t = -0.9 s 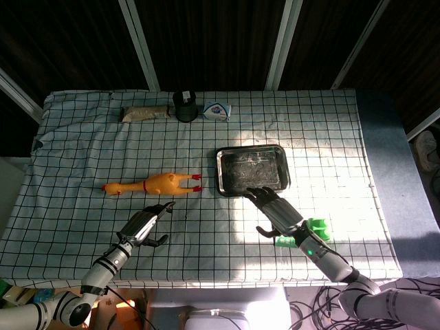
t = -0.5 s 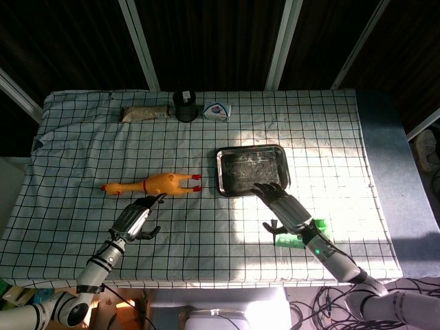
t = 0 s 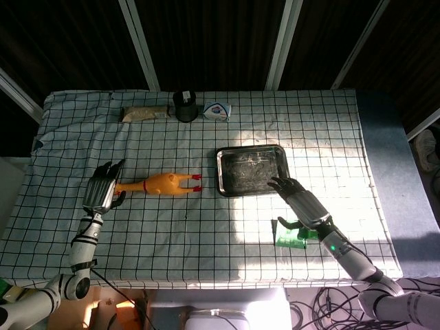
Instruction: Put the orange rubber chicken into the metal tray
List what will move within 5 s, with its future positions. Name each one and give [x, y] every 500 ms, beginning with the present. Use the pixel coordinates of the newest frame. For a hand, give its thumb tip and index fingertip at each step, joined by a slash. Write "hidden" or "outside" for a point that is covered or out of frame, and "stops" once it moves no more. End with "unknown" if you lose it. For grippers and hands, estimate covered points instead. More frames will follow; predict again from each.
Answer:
orange rubber chicken: [156, 184] [157, 186] [159, 187] [162, 190] [166, 195] [175, 200] [178, 206] [178, 209] stops
left hand: [124, 192]/[124, 160] [131, 194]/[131, 174] [137, 194]/[137, 182] [139, 196]/[140, 185] [143, 202]/[144, 191] [152, 209]/[153, 197] [156, 213]/[156, 201] stops
right hand: [278, 218]/[267, 183] [281, 217]/[270, 183] [283, 218]/[272, 183] [280, 220]/[269, 185] [260, 220]/[249, 185] [219, 219]/[208, 182] [189, 218]/[180, 190] [180, 216]/[173, 197] [181, 226]/[168, 189] [183, 222]/[174, 195] [183, 222]/[176, 199]

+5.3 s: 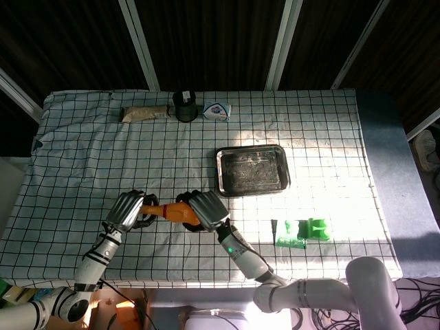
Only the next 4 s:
orange rubber chicken: [179, 212] [178, 208] [178, 208] [192, 195] [230, 173] [259, 164] [260, 167] stops
left hand: [155, 216]/[157, 204] [155, 212]/[156, 200] [155, 212]/[157, 200] [147, 205]/[151, 181] [134, 203]/[135, 166] [122, 200]/[120, 164] [112, 197]/[108, 161] [98, 198]/[93, 163] [54, 232]/[45, 197]
right hand: [184, 223]/[177, 200] [184, 223]/[172, 183] [183, 219]/[177, 197] [198, 207]/[192, 184] [237, 186]/[234, 162] [267, 176]/[264, 150] [270, 178]/[267, 146] [276, 181]/[274, 143] [327, 213]/[323, 172]

